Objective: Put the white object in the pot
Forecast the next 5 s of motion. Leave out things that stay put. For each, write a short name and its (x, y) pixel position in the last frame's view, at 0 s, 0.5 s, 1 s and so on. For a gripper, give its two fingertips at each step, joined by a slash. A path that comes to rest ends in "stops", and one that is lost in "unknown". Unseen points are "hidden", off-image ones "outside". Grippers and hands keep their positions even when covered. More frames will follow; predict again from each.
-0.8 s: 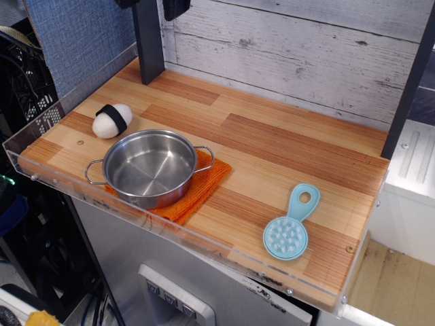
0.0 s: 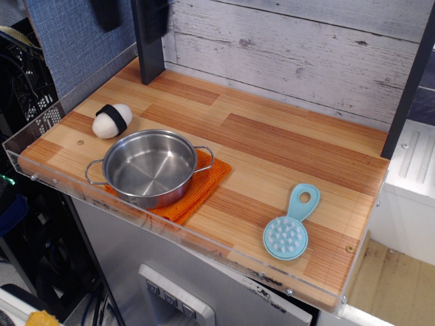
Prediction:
white plush sushi with black band: (112, 121) (112, 121) (112, 121) (112, 121) (114, 122) (117, 119) (128, 79) (167, 64) (164, 89) (150, 109) (148, 150)
black robot gripper: (109, 29)/(154, 38) (101, 55)/(144, 66) (94, 82)/(133, 93) (91, 107)/(127, 119) (93, 118)/(128, 129) (98, 121)/(127, 130) (110, 83)/(136, 90) (144, 70)/(173, 78) (143, 93)/(171, 103) (129, 111)/(155, 124) (116, 120)/(147, 139)

